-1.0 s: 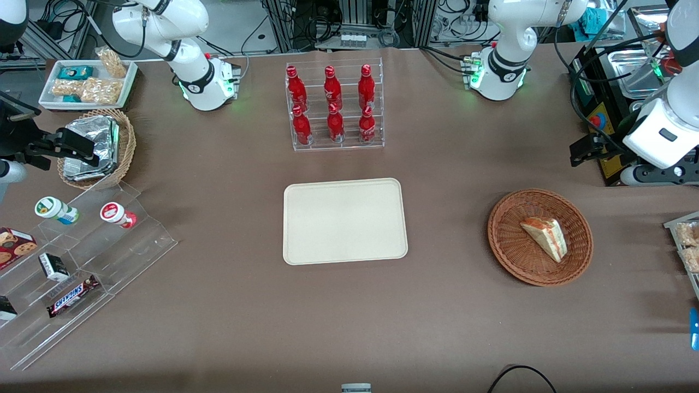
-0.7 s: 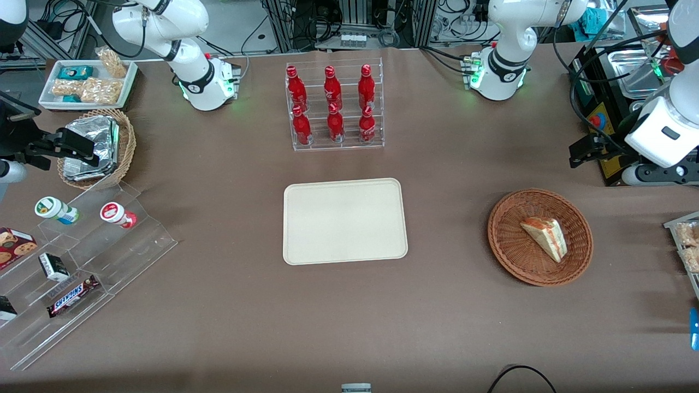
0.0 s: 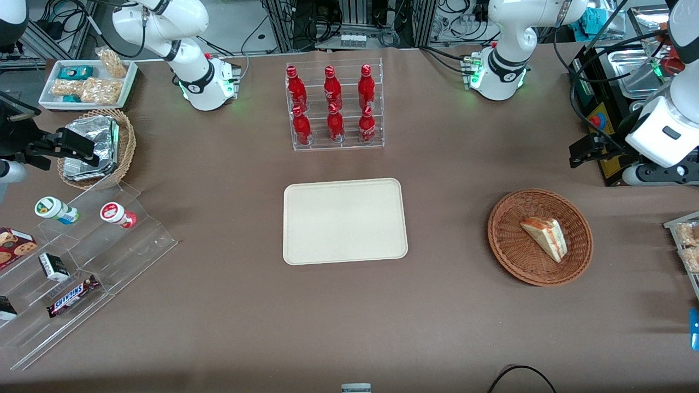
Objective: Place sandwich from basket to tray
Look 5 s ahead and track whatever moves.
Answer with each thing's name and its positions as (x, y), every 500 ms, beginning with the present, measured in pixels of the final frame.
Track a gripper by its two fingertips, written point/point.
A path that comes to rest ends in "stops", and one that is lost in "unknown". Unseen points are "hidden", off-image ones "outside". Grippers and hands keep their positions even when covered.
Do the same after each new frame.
triangular sandwich: (546, 237) (546, 237) (546, 237) (546, 237) (545, 236) (535, 236) (488, 240) (421, 241) (375, 234) (351, 226) (345, 221)
gripper: (573, 164)/(618, 163) (566, 185)/(605, 182) (561, 215)/(592, 207) (550, 238)/(567, 216) (539, 238)/(549, 223) (541, 226)/(545, 223) (488, 226)/(493, 225) (409, 228)/(413, 227) (360, 222)/(364, 222) (348, 214)/(352, 213) (343, 208)/(347, 207)

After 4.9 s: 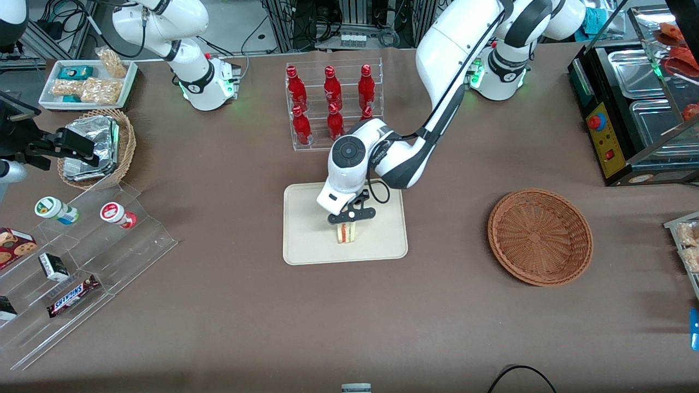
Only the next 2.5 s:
gripper: (343, 208)/(347, 208) (336, 209)/(350, 207) (356, 206)/(387, 195) (423, 221)/(454, 206) (487, 194)/(523, 184) (552, 165)/(592, 162)

